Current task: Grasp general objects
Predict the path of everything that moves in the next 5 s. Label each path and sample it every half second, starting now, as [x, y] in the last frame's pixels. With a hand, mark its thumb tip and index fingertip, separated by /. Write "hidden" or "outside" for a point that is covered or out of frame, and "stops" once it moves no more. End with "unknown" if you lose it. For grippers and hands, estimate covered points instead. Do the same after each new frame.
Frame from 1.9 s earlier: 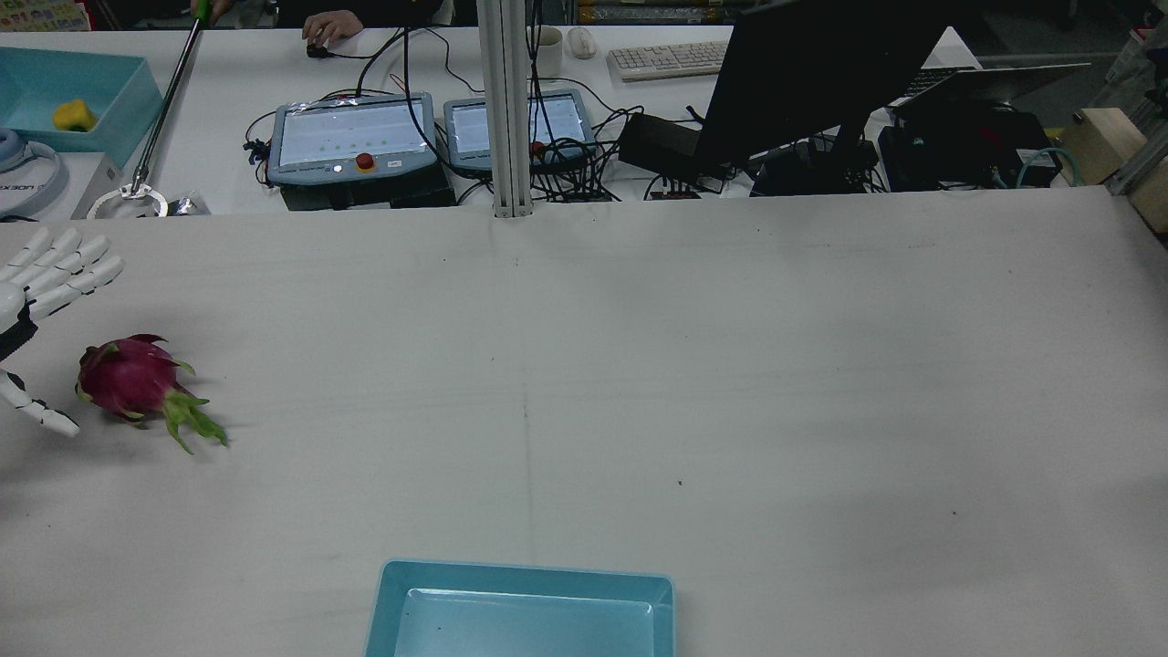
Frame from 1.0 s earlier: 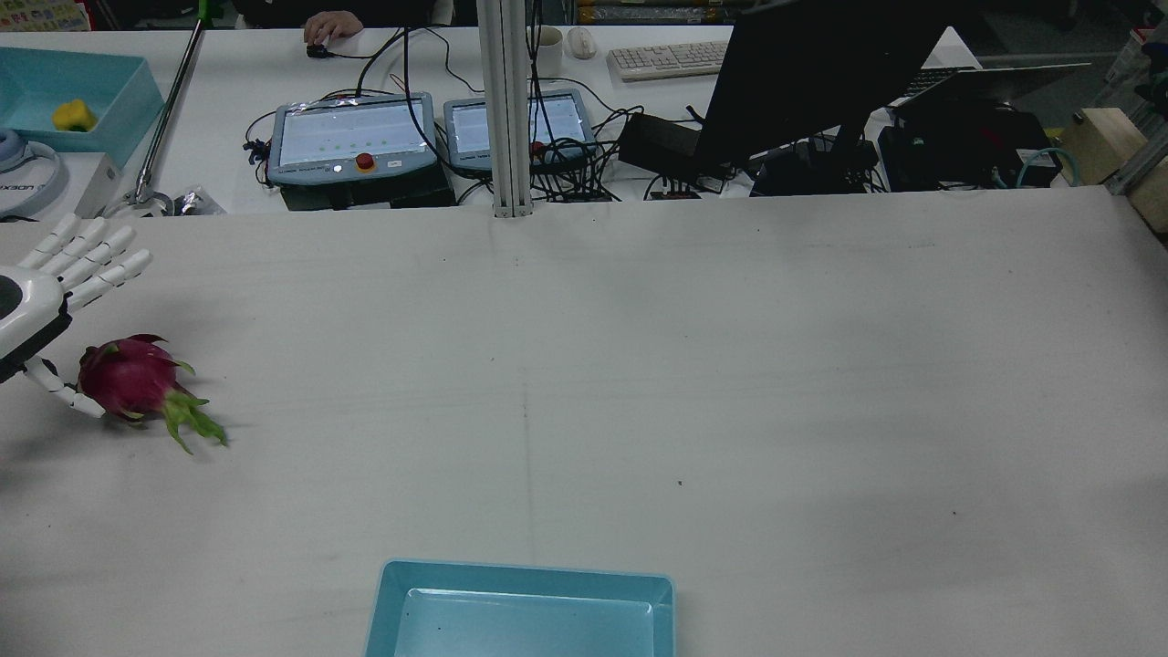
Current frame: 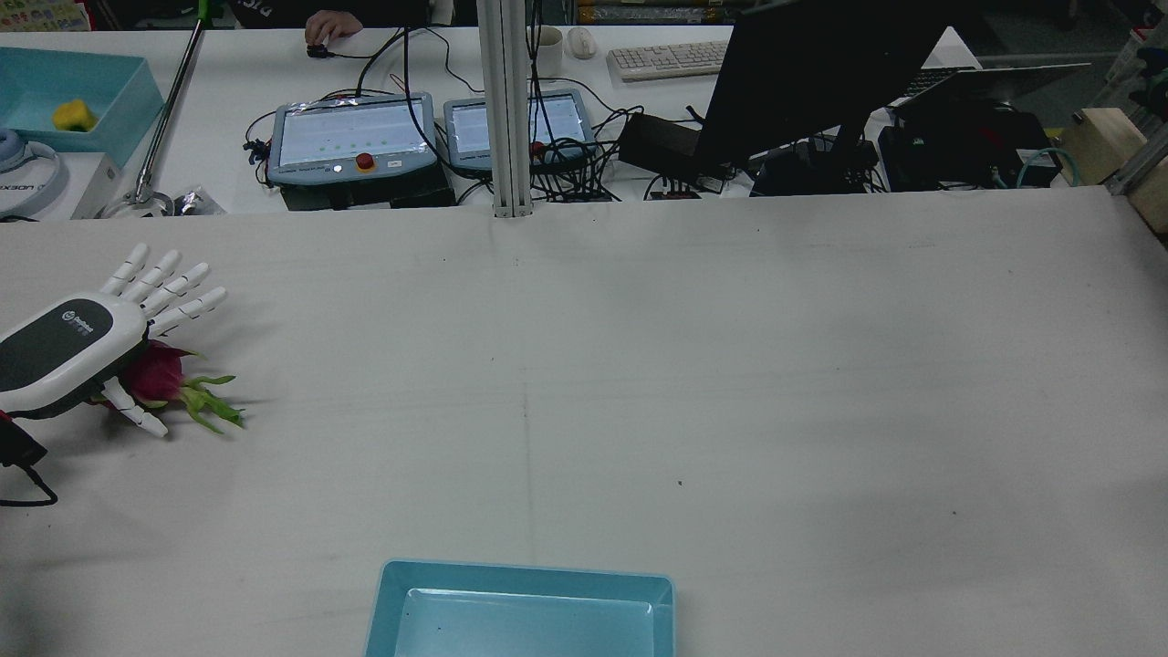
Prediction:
pink dragon fruit with green leaves: [151, 380] [153, 380] [157, 378] [154, 378] [152, 378] [150, 376] [147, 371] [146, 362] [144, 351] stops
white five-fingered robot hand: [164, 433]/[224, 292] [163, 438]/[223, 290] [171, 433]/[226, 285] [161, 431]/[235, 281] [146, 424]/[239, 281] [126, 422]/[228, 275] [123, 419]/[215, 272] [127, 412]/[203, 267] [139, 392]/[182, 269] [148, 391]/[157, 309] [151, 395]/[144, 320]

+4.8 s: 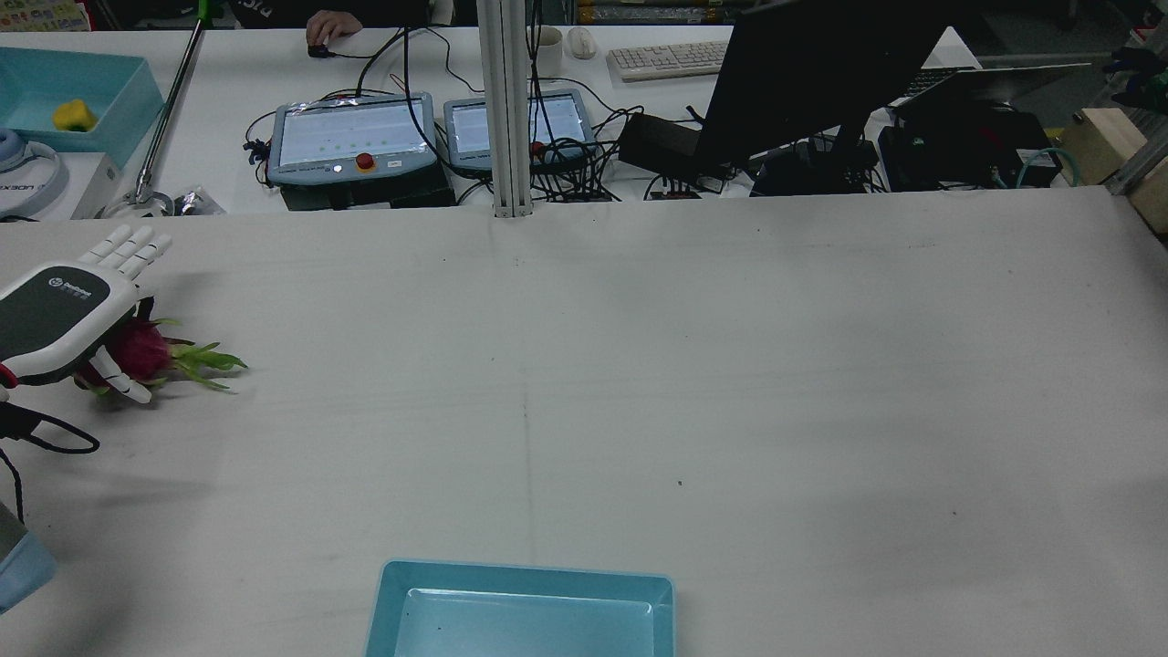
pink dragon fruit with green leaves: [139, 354] [140, 350] [156, 345] [197, 334] [239, 323] [296, 349] [358, 390] [420, 432] [438, 473] [421, 528] [407, 575]
white five-fingered robot hand: [148, 400]/[144, 321] [157, 388]/[144, 319] [176, 379]/[162, 311] [220, 366]/[210, 291] [264, 354]/[258, 272] [319, 380]/[321, 294] [378, 422]/[390, 333] [438, 464]/[460, 372] [458, 504]/[487, 409] [441, 559]/[473, 462] [426, 609]/[459, 510]

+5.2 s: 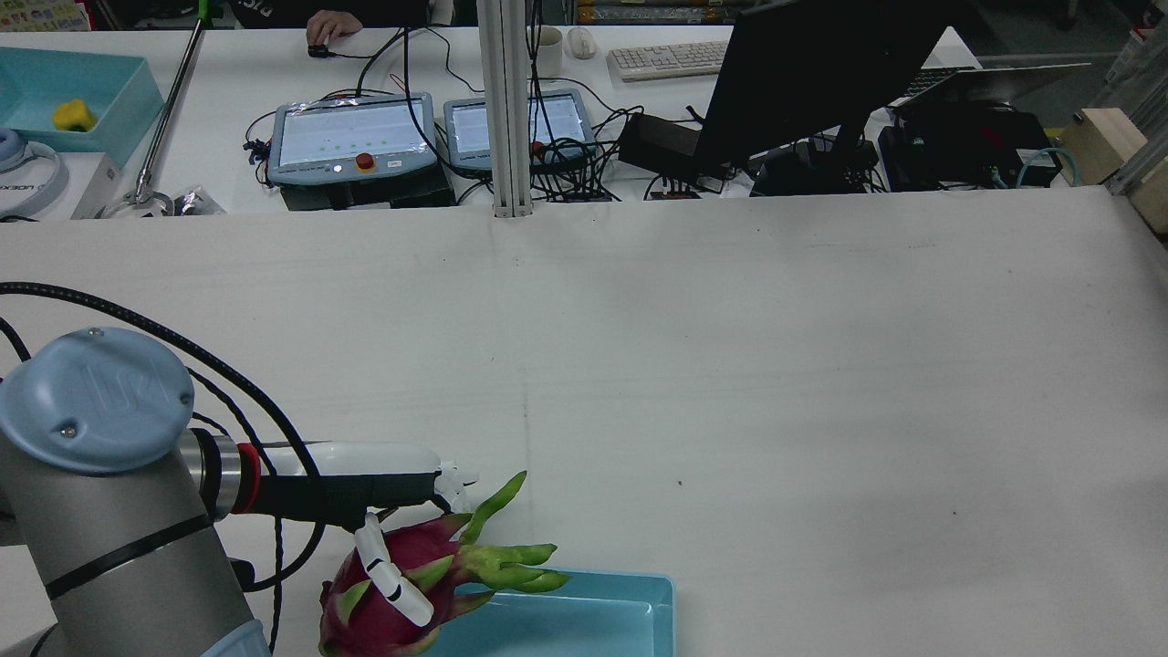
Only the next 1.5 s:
white five-fingered robot hand: [427, 619]/[460, 520] [437, 613]/[489, 510] [446, 600]/[521, 492] [454, 589]/[549, 476]

